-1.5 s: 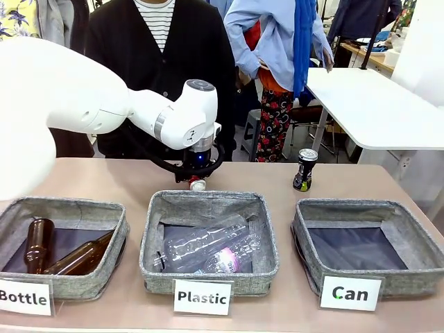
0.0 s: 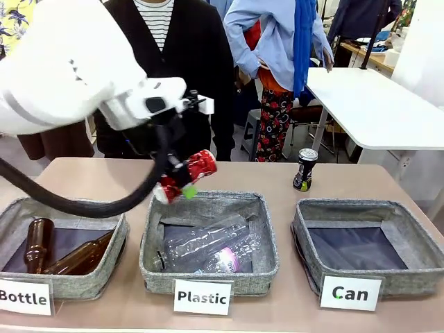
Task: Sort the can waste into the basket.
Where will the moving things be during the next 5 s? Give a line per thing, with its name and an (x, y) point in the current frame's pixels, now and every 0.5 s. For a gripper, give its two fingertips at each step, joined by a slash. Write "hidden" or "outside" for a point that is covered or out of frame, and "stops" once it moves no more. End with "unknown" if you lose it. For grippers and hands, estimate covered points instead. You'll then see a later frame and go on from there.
crushed red can: (185, 176) (183, 177) (181, 177) (196, 180) (278, 194) (361, 207) (379, 211) (370, 227) (358, 246) (351, 257) (351, 257)
robot's left gripper: (197, 195)/(192, 191) (185, 196)/(182, 191) (185, 196)/(182, 191) (203, 193)/(200, 188) (328, 188)/(324, 181) (386, 233)/(381, 226) (391, 233)/(370, 206) (390, 224)/(371, 200) (335, 176)/(313, 155) (175, 145)/(165, 144) (71, 147)/(85, 164)
robot's right gripper: outside outside outside outside outside outside outside outside outside (406, 215)/(414, 177) (352, 200)/(359, 155)

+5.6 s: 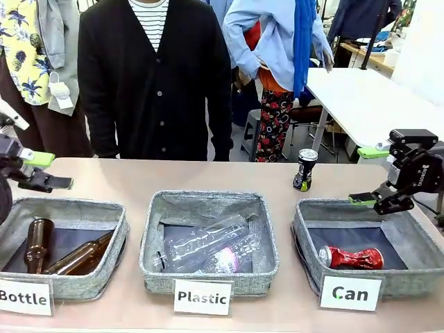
robot's right gripper: (350, 198)/(358, 154) (350, 198)/(358, 154) (364, 177)/(375, 144) (382, 154)/(383, 158) (385, 148)/(382, 162) (381, 139)/(379, 158) (346, 146)/(343, 163) (323, 163)/(320, 177) (312, 172)/(311, 186) (304, 171)/(303, 184) (296, 166)/(295, 172)

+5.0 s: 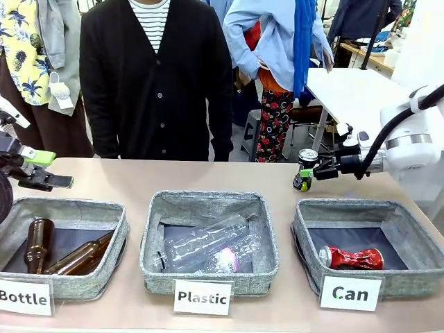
crushed red can: (351, 257) (351, 257) (351, 257) (351, 257) (352, 258) (352, 259) (358, 264) stops
crushed black can: (305, 170) (315, 161) (325, 153) (336, 144) (346, 177) (357, 210) (336, 241) (339, 237) stops
robot's right gripper: (296, 166)/(295, 172) (296, 166)/(296, 172) (296, 162)/(296, 166) (321, 145)/(323, 150) (362, 171)/(371, 179) (369, 193)/(394, 215) (368, 195)/(394, 217) (369, 193)/(399, 219) (334, 169)/(352, 184) (308, 145)/(313, 134) (302, 146)/(308, 132)

